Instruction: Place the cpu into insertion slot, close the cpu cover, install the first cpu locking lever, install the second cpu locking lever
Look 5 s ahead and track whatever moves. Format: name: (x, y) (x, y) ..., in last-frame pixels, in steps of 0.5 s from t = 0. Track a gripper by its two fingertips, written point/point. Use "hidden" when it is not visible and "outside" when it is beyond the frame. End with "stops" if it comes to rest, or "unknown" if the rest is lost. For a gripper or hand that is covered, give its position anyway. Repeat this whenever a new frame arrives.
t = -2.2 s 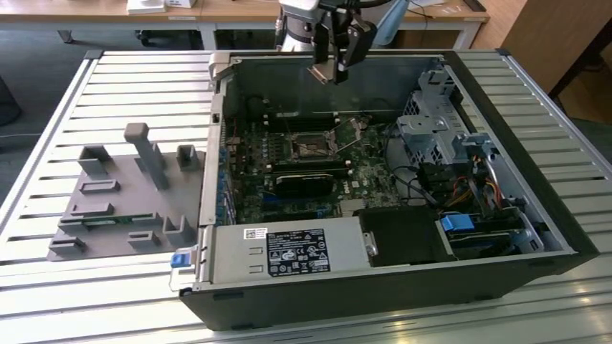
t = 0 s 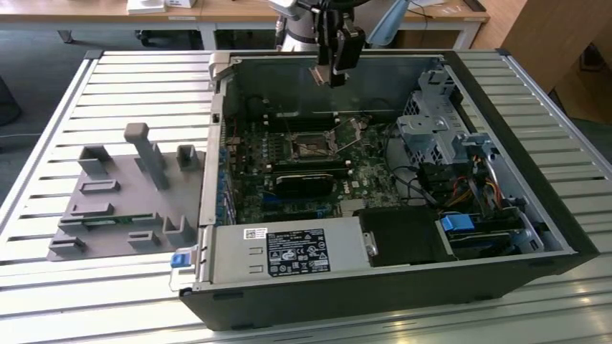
silver CPU chip: (325, 74) (325, 76) (325, 79) (324, 82) (324, 84) (324, 86) (324, 87) (324, 88) (324, 90) stops
gripper: (334, 95)/(325, 77) (333, 97)/(325, 79) (333, 100)/(324, 82) (333, 102)/(325, 85) (332, 105)/(325, 87) (332, 106)/(325, 89) (331, 108)/(325, 90) (331, 109)/(325, 91) (331, 110)/(325, 92) stops

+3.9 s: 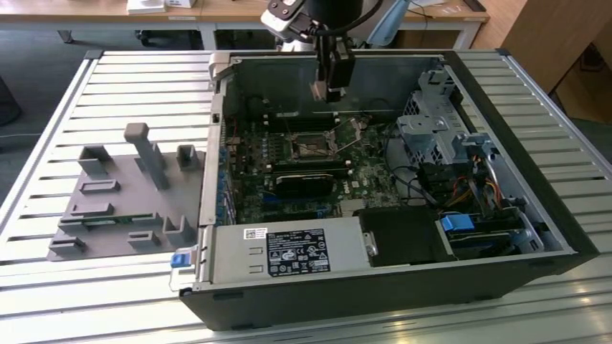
silver CPU chip: (324, 90) (324, 91) (323, 94) (323, 97) (323, 99) (323, 101) (322, 103) (322, 104) stops
gripper: (331, 110)/(325, 92) (331, 111)/(325, 93) (330, 113)/(324, 96) (330, 116)/(324, 98) (330, 118)/(324, 100) (329, 120)/(323, 102) (329, 121)/(323, 104) (328, 123)/(323, 105) stops

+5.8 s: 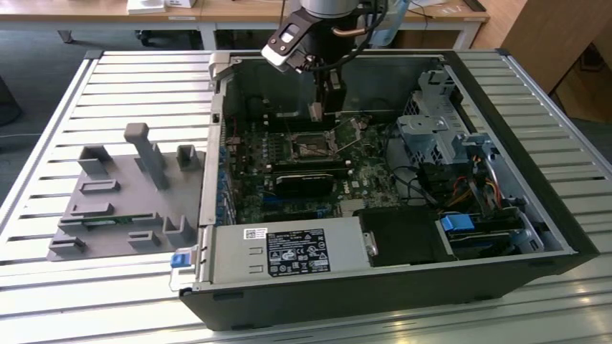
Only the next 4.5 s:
silver CPU chip: (321, 111) (321, 112) (321, 114) (321, 115) (321, 117) (320, 118) (320, 119) stops

